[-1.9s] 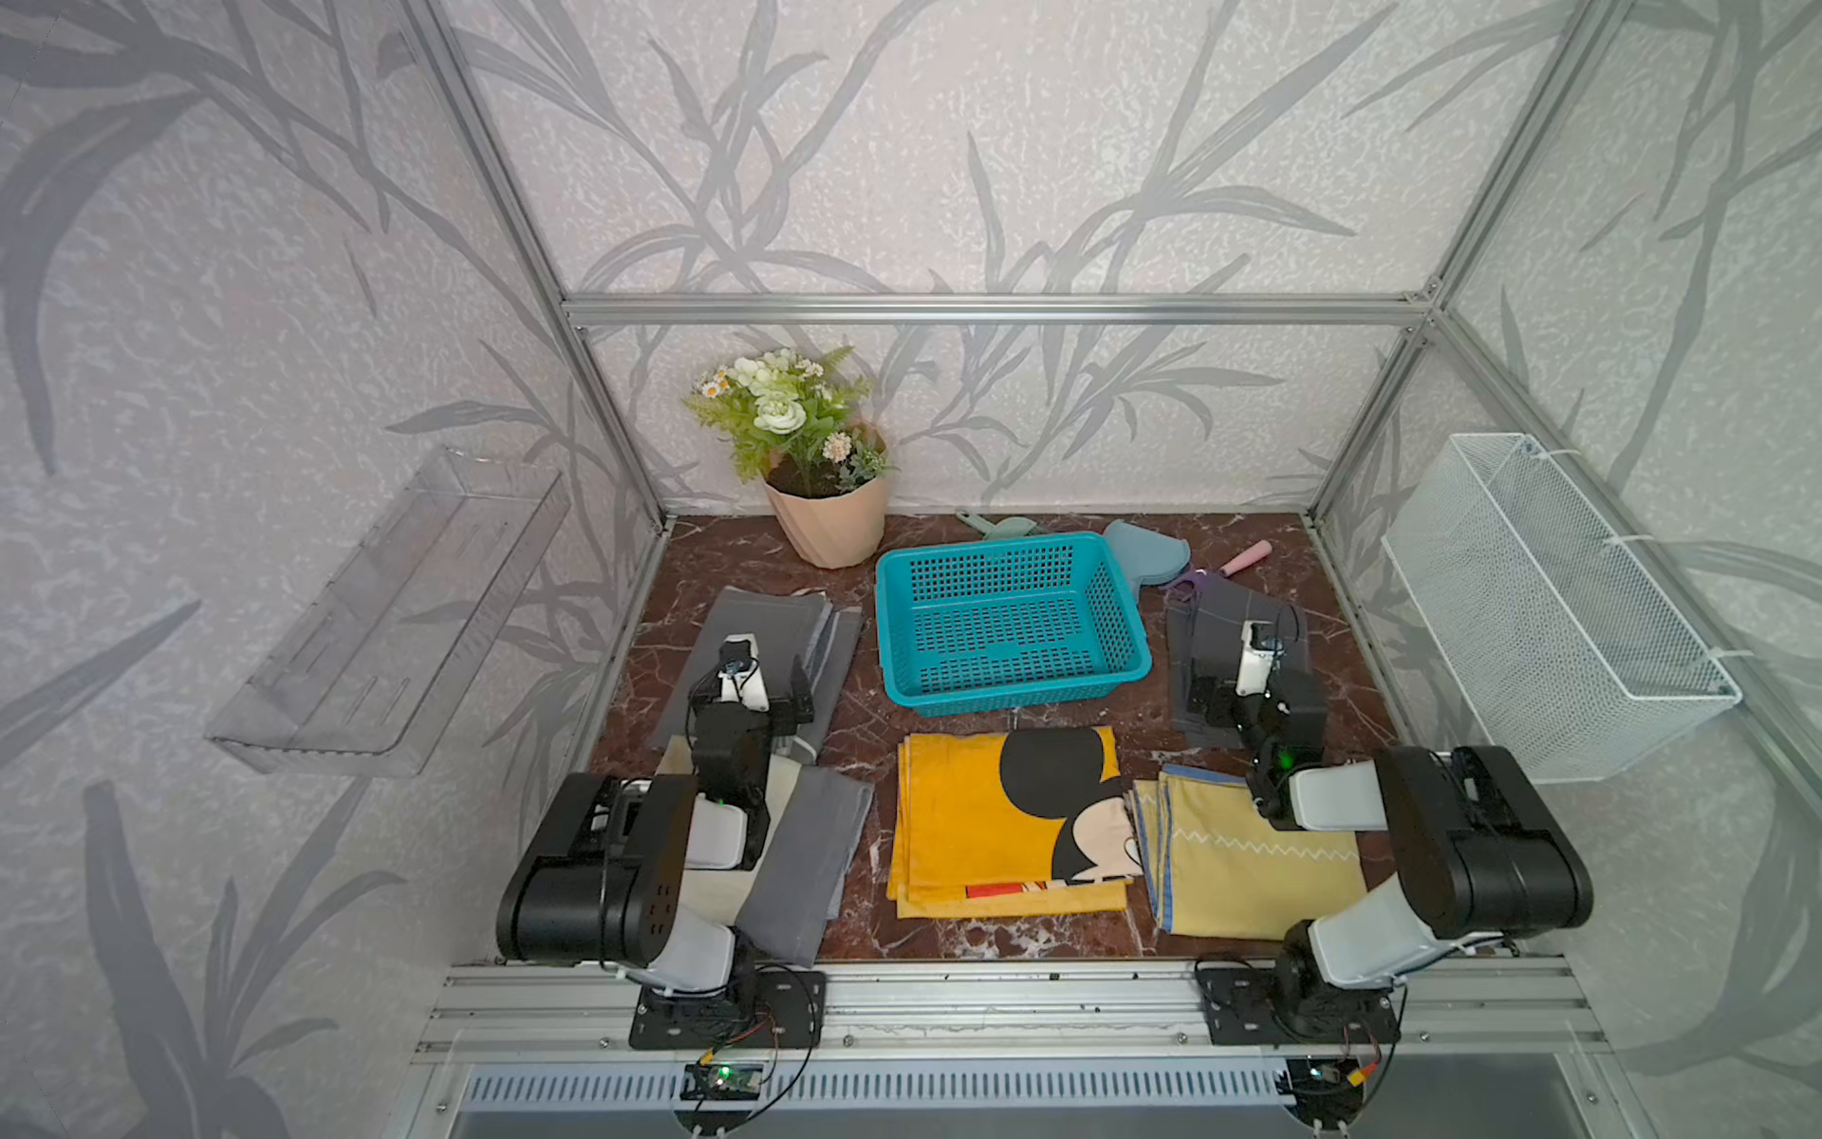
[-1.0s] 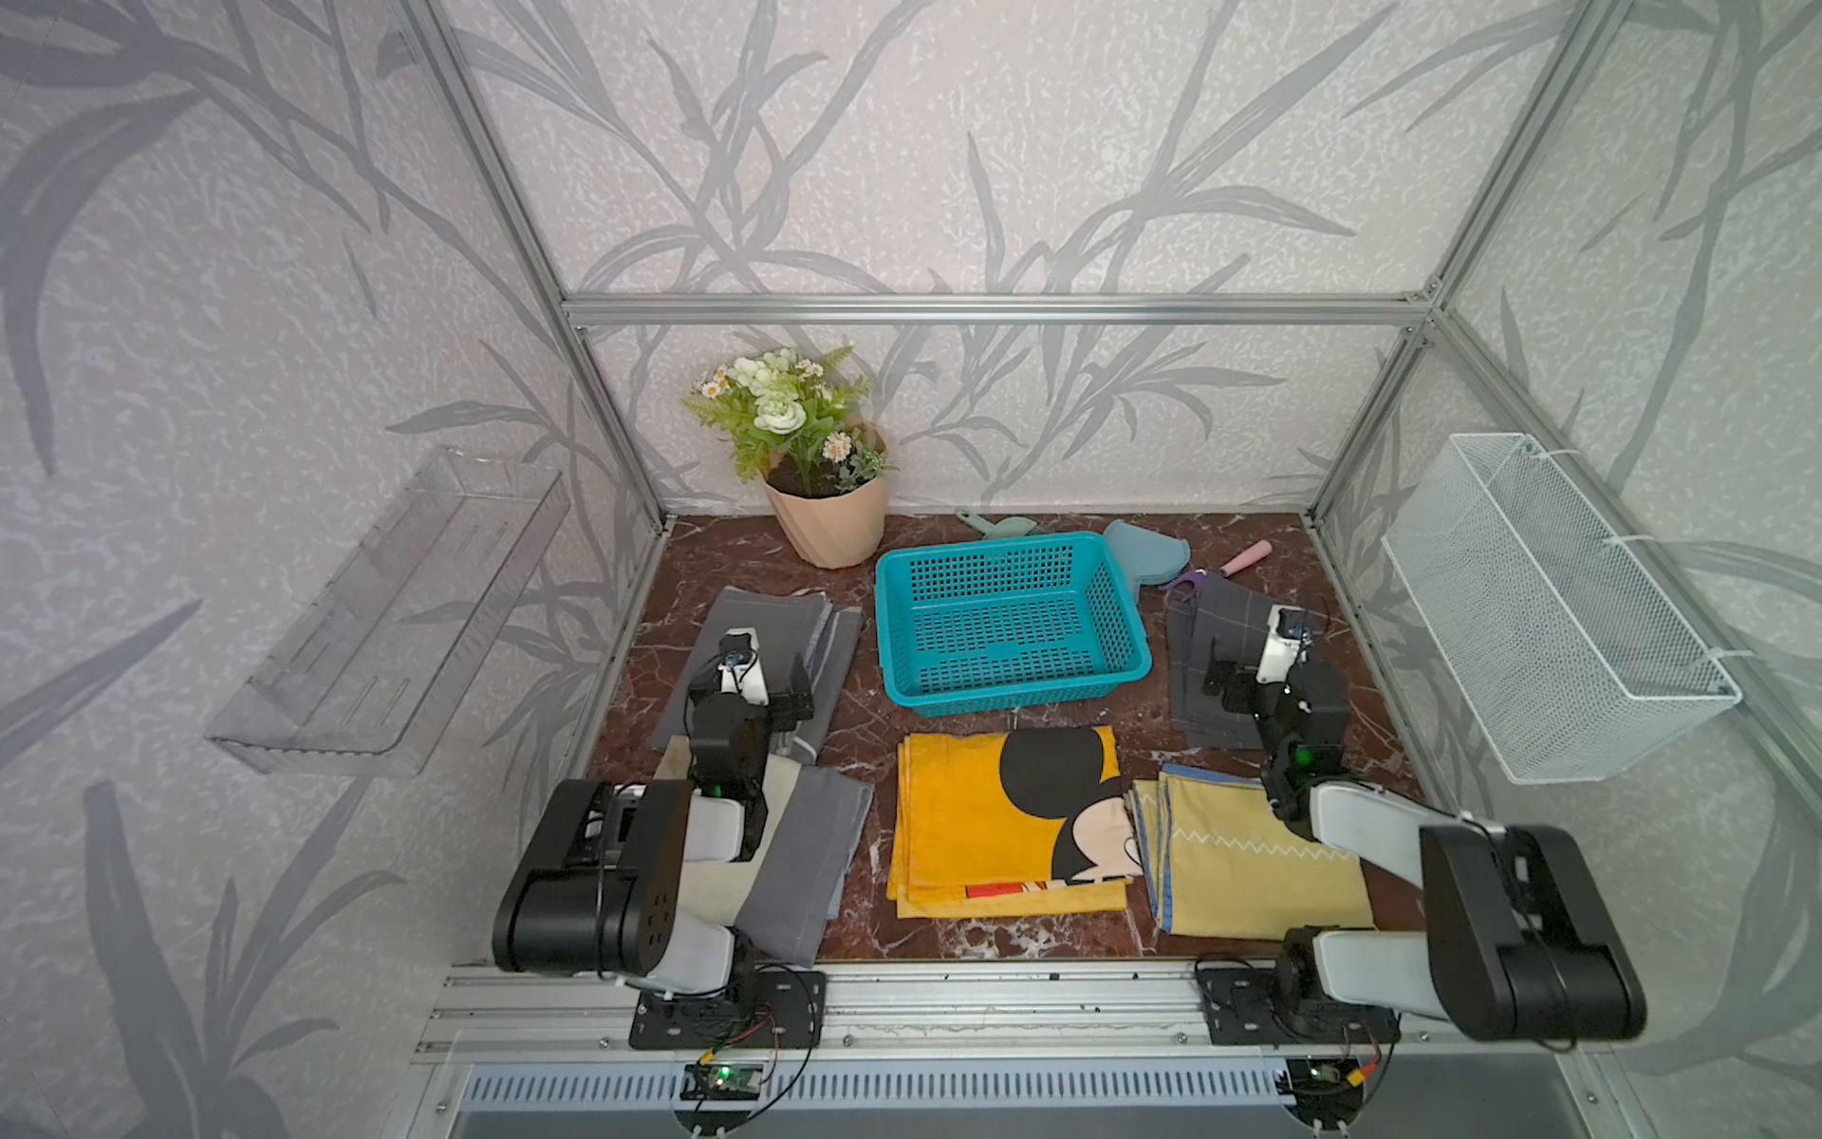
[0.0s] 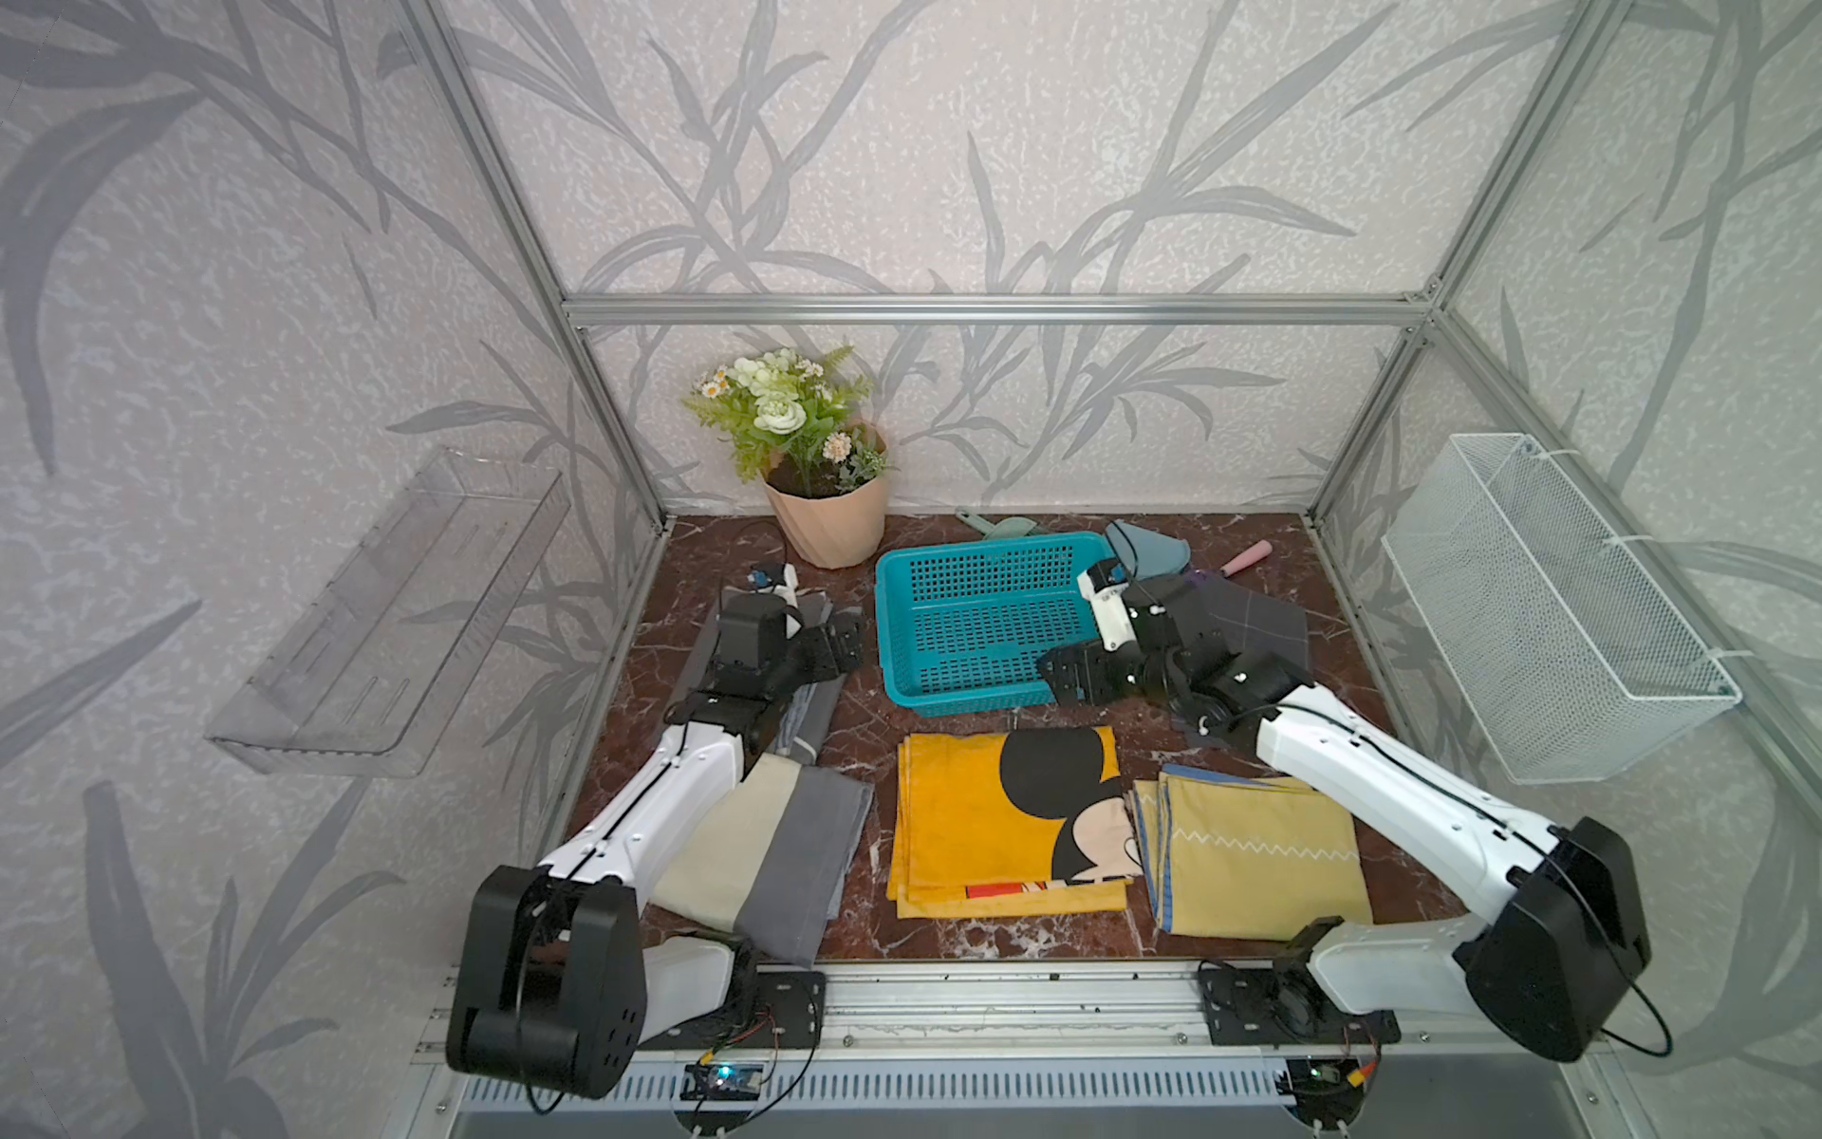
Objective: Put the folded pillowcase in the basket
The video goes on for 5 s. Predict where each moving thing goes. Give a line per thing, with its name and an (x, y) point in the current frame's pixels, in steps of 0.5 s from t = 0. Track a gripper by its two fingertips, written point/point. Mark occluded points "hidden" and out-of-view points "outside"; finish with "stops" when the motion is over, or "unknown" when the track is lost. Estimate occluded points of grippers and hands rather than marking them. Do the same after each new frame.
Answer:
orange Mickey Mouse pillowcase: (1011, 820) (1011, 820) (1011, 820) (1011, 820) (1036, 803) (1036, 682) (1032, 612) (1022, 620) (1012, 626) stops
robot's left gripper: (796, 637)/(861, 623) (883, 761)/(947, 760) (907, 778)/(967, 775) (941, 782)/(943, 782) (974, 766)/(977, 767) (978, 637)/(982, 638) (948, 573)/(952, 573) (949, 605)/(952, 605) (928, 608)/(985, 604) (920, 545)/(984, 542) (1010, 664)/(1073, 680)
robot's right gripper: (1037, 662)/(1100, 645) (1060, 750)/(1123, 744) (1061, 773)/(1116, 776) (1078, 782)/(1088, 783) (1088, 754)/(1090, 754) (1091, 615)/(1093, 615) (1074, 548)/(1077, 548) (1059, 585)/(1062, 585) (1028, 577)/(1080, 580) (1104, 523)/(1170, 524) (1171, 672)/(1242, 684)

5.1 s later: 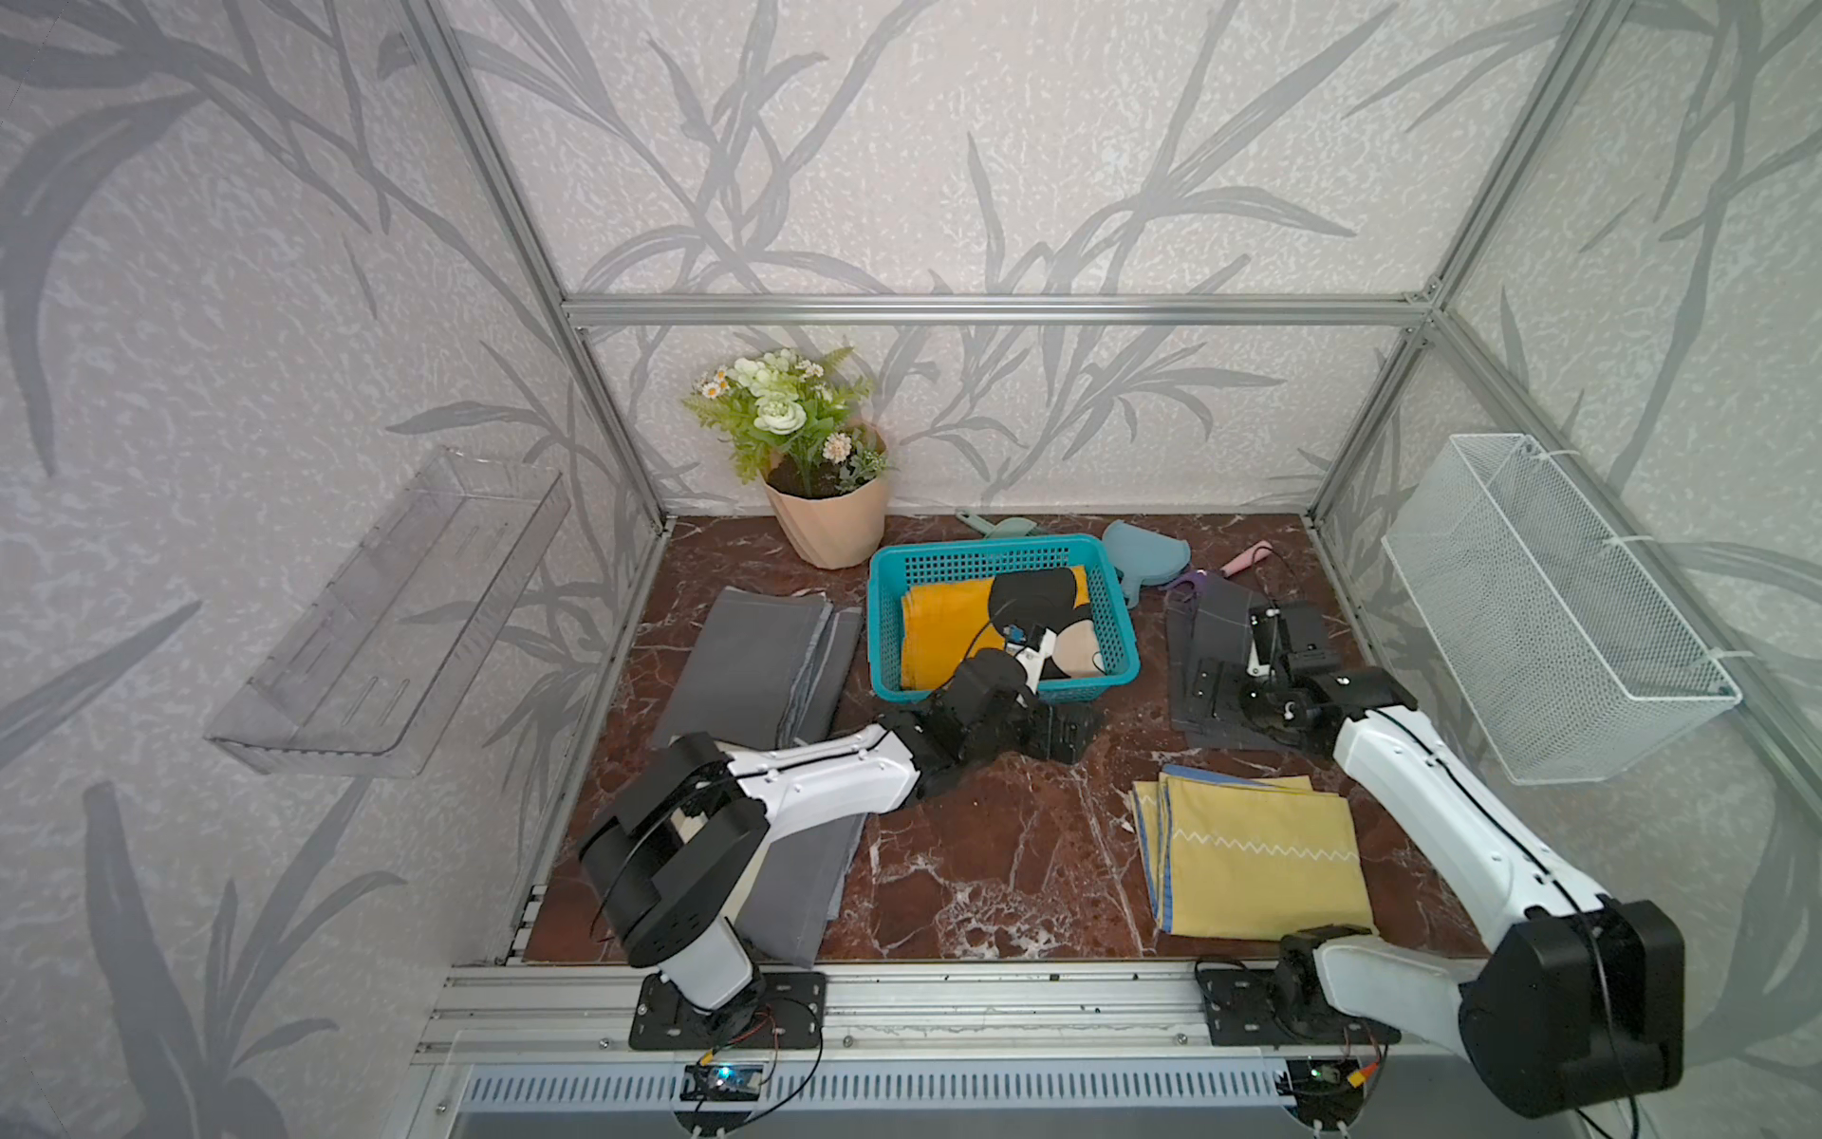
pale yellow zigzag pillowcase: (1250, 851) (1250, 851) (1256, 851) (1258, 854) (1115, 822) (1096, 815) (1101, 817) (1089, 820) (1079, 808) (1081, 710) (1027, 609)
robot's left gripper: (1041, 701)/(1103, 721) (1125, 811)/(1187, 836) (1150, 823)/(1198, 840) (1148, 830)/(1150, 831) (1006, 799)/(1008, 799) (965, 789)/(1014, 804) (999, 810)/(1044, 820) (1013, 820)/(1016, 821) (1013, 804)/(1017, 805) (1023, 702)/(1026, 703) (954, 599)/(958, 600)
robot's right gripper: (1193, 686)/(1264, 708) (1215, 672)/(1285, 702) (1214, 670)/(1283, 700) (1213, 670)/(1280, 700) (1181, 700)/(1242, 730) (1129, 744)/(1187, 769) (1120, 756)/(1175, 782) (1124, 783)/(1128, 785) (1121, 771)/(1123, 772) (1116, 672)/(1118, 672) (1072, 570)/(1074, 571)

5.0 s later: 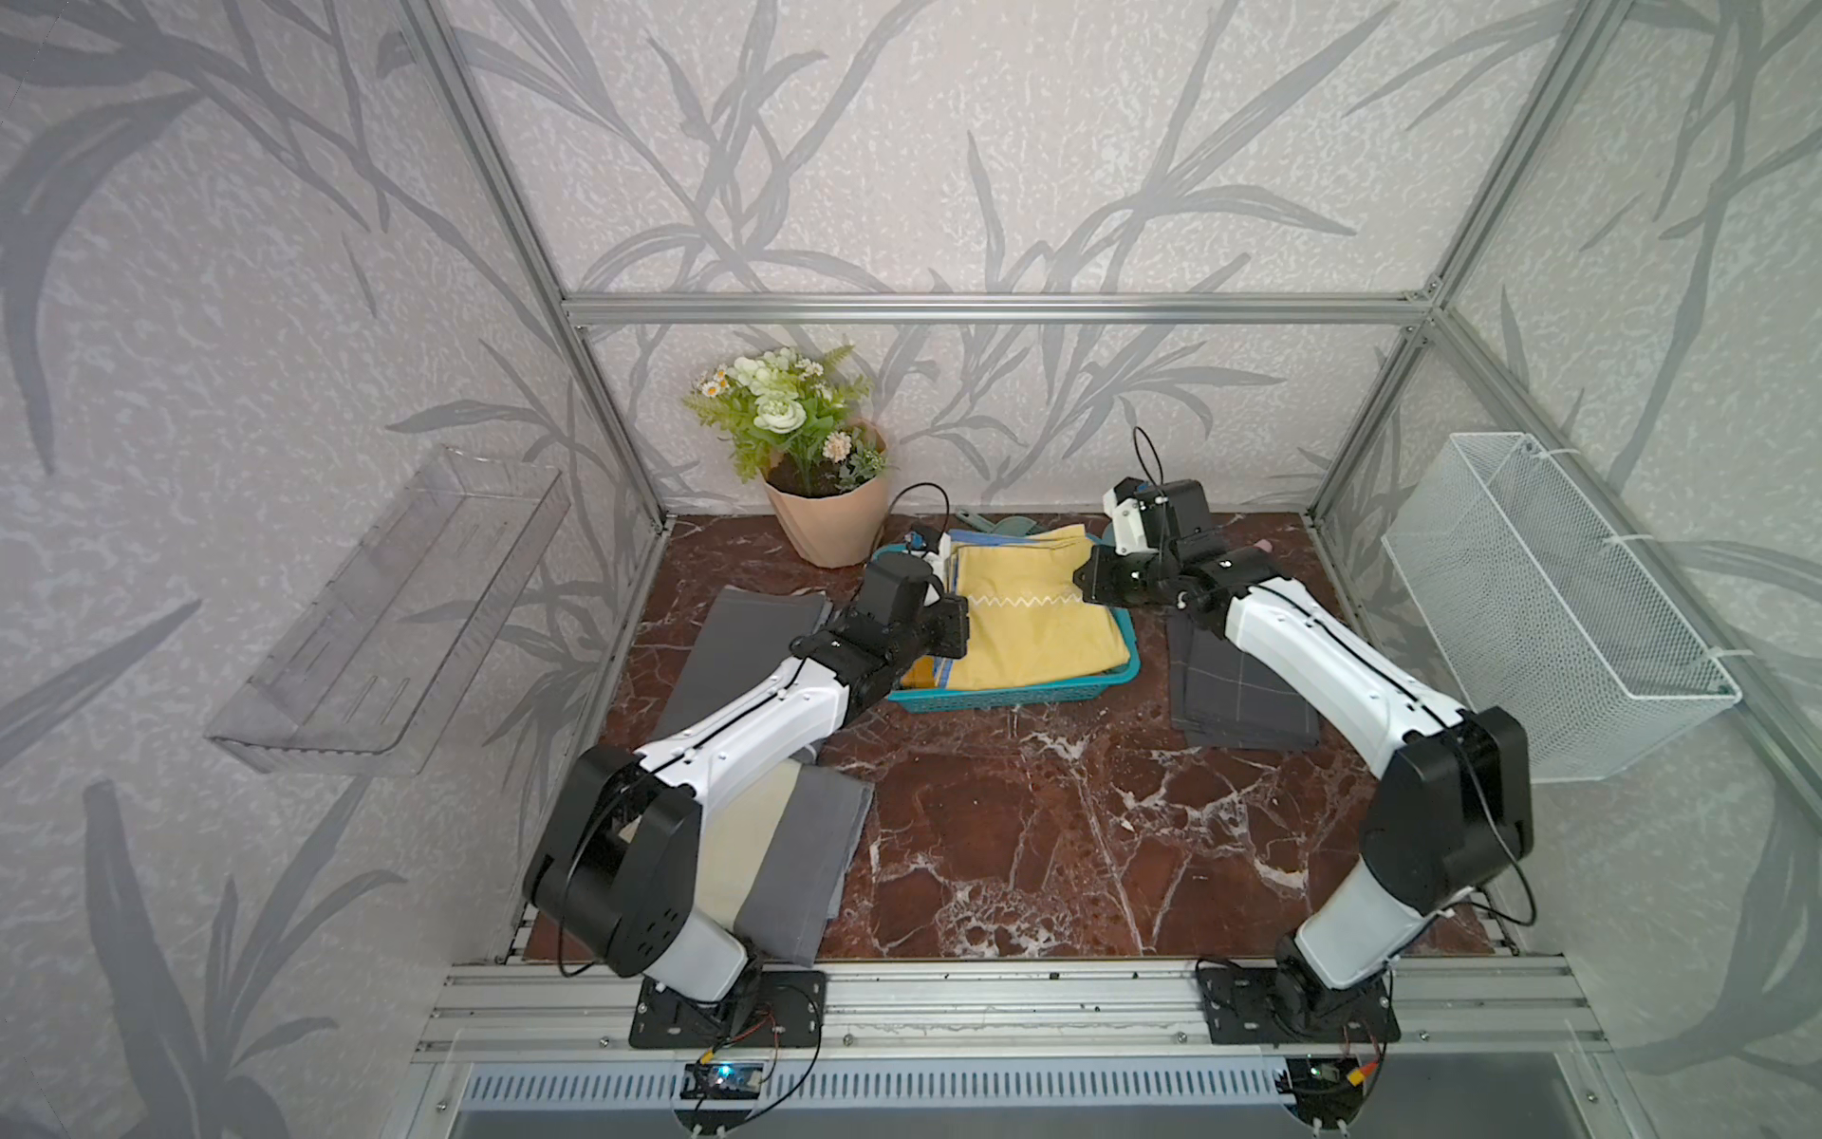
dark grey checked pillowcase: (1241, 663) (1241, 663) (1241, 663) (1241, 663) (1241, 663) (1240, 666) (1218, 706) (1170, 777) (1102, 809) stops
robot's left gripper: (958, 605)/(962, 605) (945, 601)/(949, 601) (924, 607)/(967, 605) (907, 579)/(959, 575) (963, 631)/(1017, 636) (962, 675)/(1016, 680) (958, 677)/(1013, 681) (950, 679)/(1005, 684) (941, 679)/(999, 684) (969, 757)/(1026, 763) (1003, 796)/(1059, 803)
robot's right gripper: (1074, 574)/(1076, 574) (1052, 578)/(1054, 578) (1035, 581)/(1084, 586) (1080, 557)/(1144, 562) (1165, 658)/(1225, 672) (1190, 704)/(1201, 706) (1174, 751)/(1176, 751) (1124, 827)/(1126, 827) (983, 827)/(1034, 837) (1140, 711)/(1203, 740) (1147, 744)/(1204, 766)

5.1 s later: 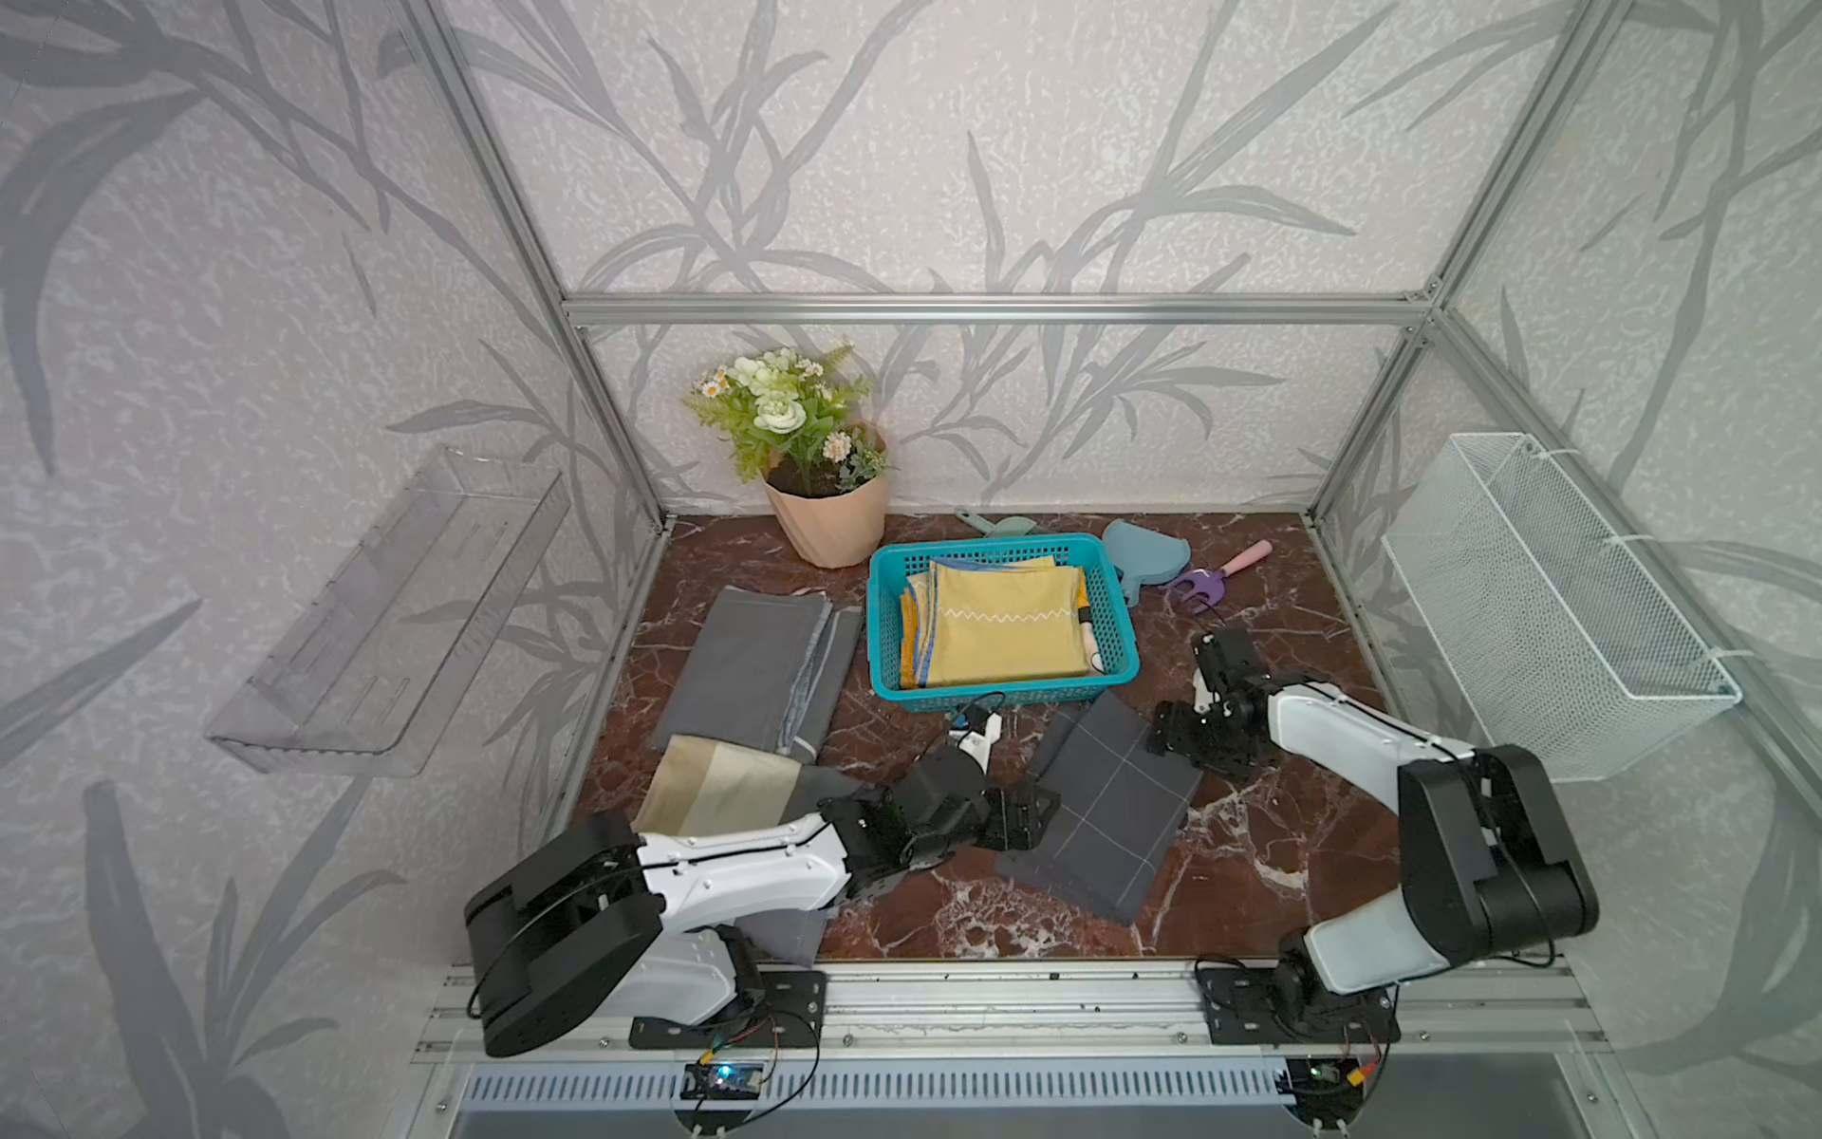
dark grey checked pillowcase: (1102, 809) (1056, 829) (1038, 829) (1019, 829) (1016, 823) (1016, 826) (1025, 789) (1029, 685) (1008, 609) stops
robot's left gripper: (1001, 795)/(1057, 802) (973, 794)/(1035, 800) (914, 848)/(974, 840) (913, 856)/(971, 842) (932, 853)/(982, 837) (953, 852)/(956, 851) (985, 792)/(988, 793) (996, 677)/(1000, 678) (961, 598)/(964, 598) (933, 597)/(963, 596) (916, 558)/(953, 553)
robot's right gripper: (1146, 745)/(1198, 765) (1137, 815)/(1155, 823) (1100, 820)/(1126, 834) (1087, 803)/(1118, 819) (1082, 797)/(1105, 808) (1095, 814)/(1097, 815) (1088, 770)/(1091, 771) (1074, 657)/(1076, 657) (1069, 609)/(1072, 609) (1040, 630)/(1088, 636) (1057, 579)/(1088, 580)

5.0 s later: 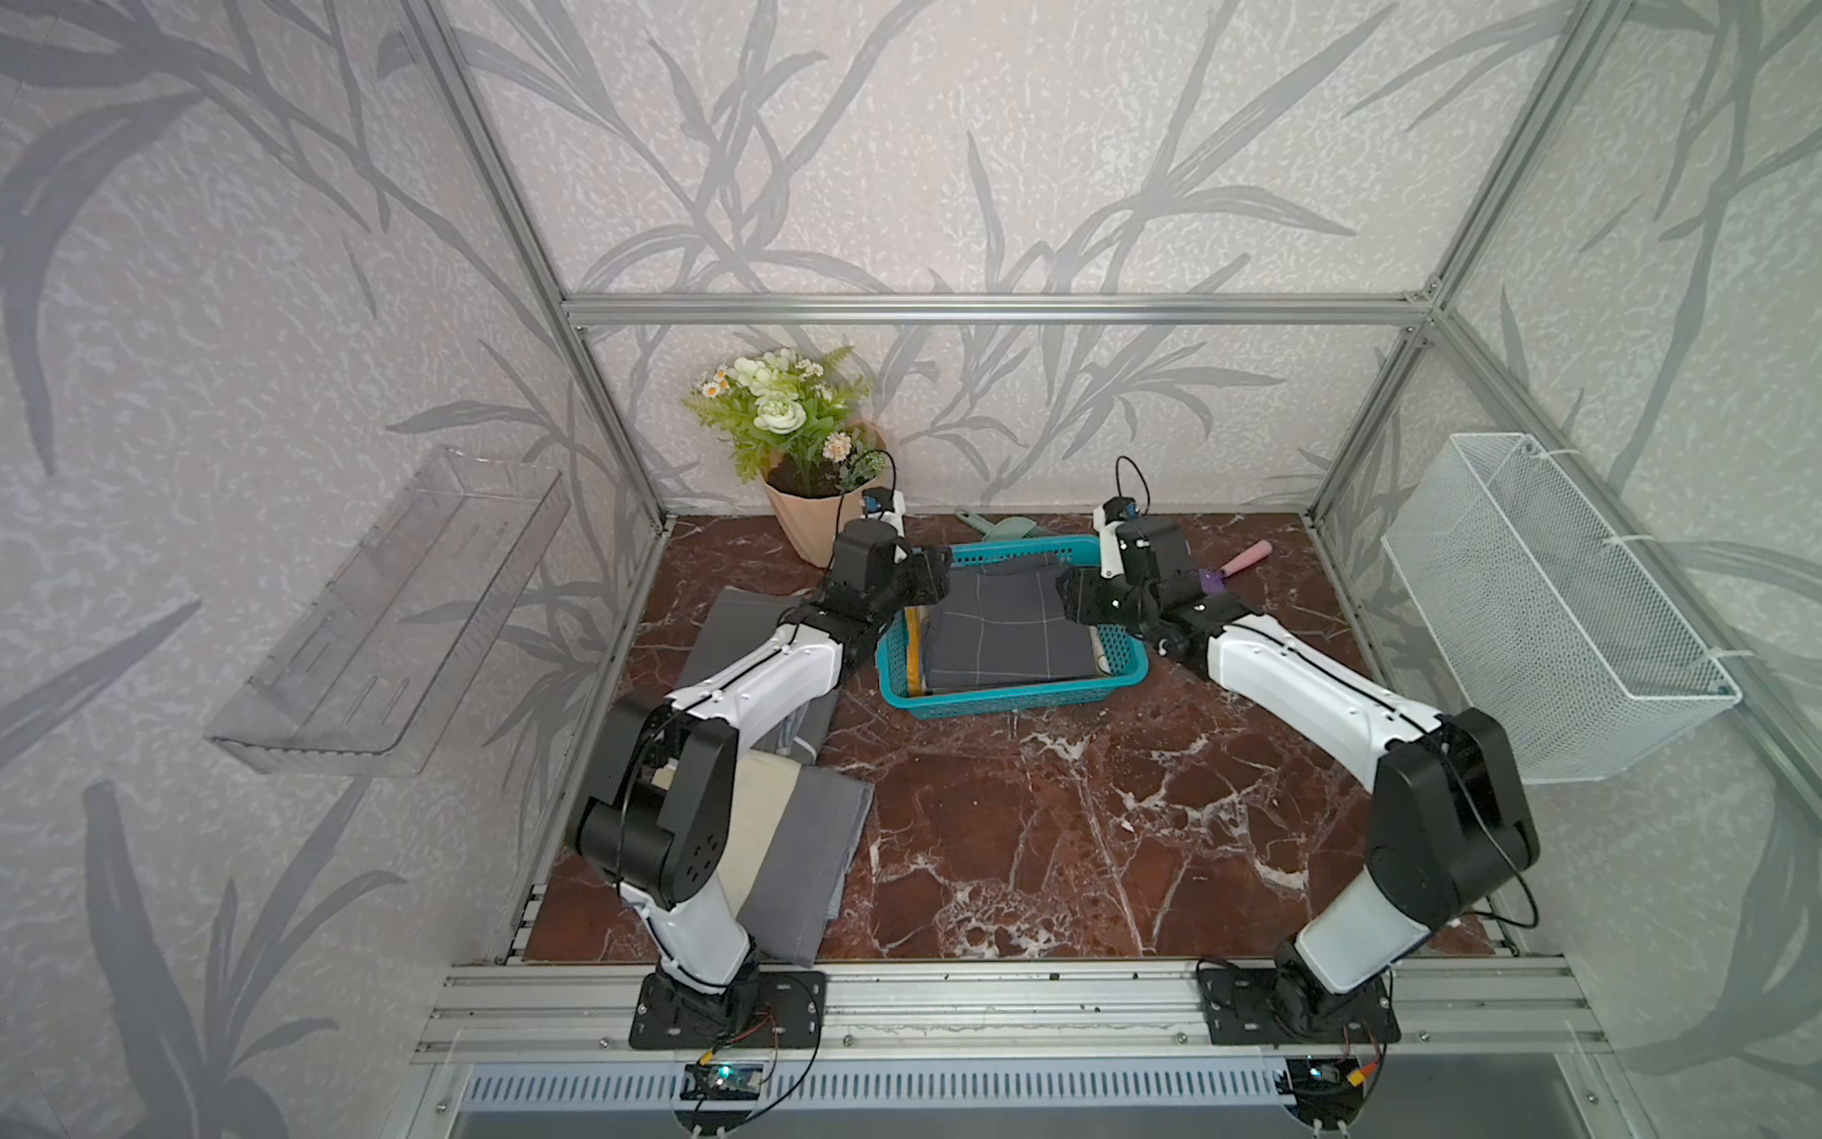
robot's left gripper: (916, 558)/(953, 553) (970, 601)/(971, 600) (951, 622)/(952, 622) (952, 607)/(953, 607) (935, 593)/(971, 584) (848, 555)/(912, 540) (792, 620)/(860, 599) (761, 632)/(829, 606) stops
robot's right gripper: (1057, 579)/(1088, 580) (1035, 592)/(1035, 592) (1047, 615)/(1047, 615) (1050, 616)/(1050, 616) (1022, 608)/(1073, 610) (934, 667)/(987, 646) (860, 821)/(911, 798) (843, 814)/(866, 805) (936, 795)/(936, 795) (848, 802)/(889, 790) (860, 804)/(861, 804)

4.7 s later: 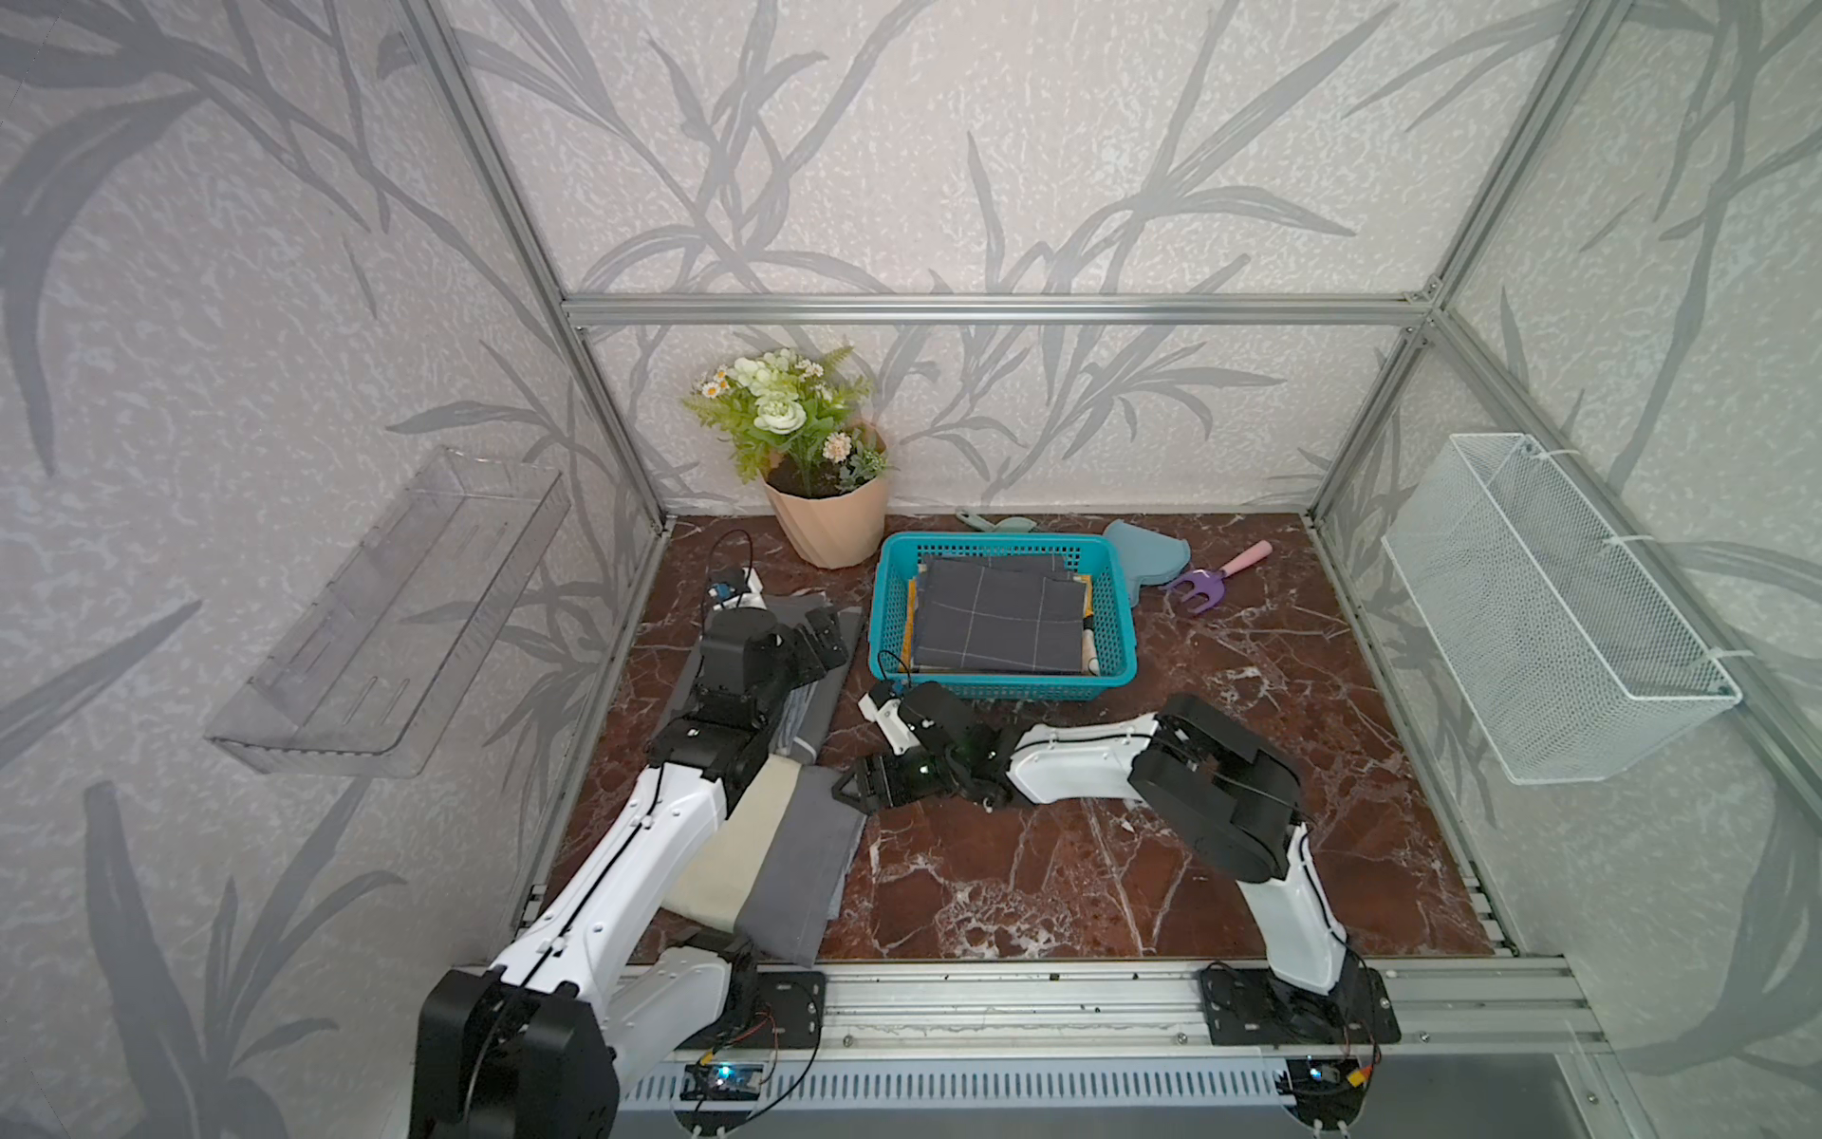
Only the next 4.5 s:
beige and grey striped pillowcase: (743, 846) (803, 849) (925, 812) (974, 797) (965, 801) (973, 760) (996, 687) (1019, 615) (1011, 610) (1003, 606)
robot's left gripper: (764, 639)/(831, 612) (768, 639)/(835, 613) (821, 663)/(883, 644) (871, 741)/(931, 733) (869, 780)/(927, 771) (902, 784)/(905, 784) (942, 728)/(945, 728) (966, 606)/(969, 606) (945, 589)/(948, 589) (926, 603)/(974, 593)
robot's right gripper: (831, 795)/(866, 785) (917, 806)/(918, 806) (1053, 748)/(1064, 748) (1062, 757)/(1111, 771) (1009, 778)/(1049, 795) (1033, 805)/(1034, 806) (1050, 731)/(1052, 731) (1074, 595)/(1076, 595) (1064, 575)/(1066, 575) (1040, 567)/(1089, 574)

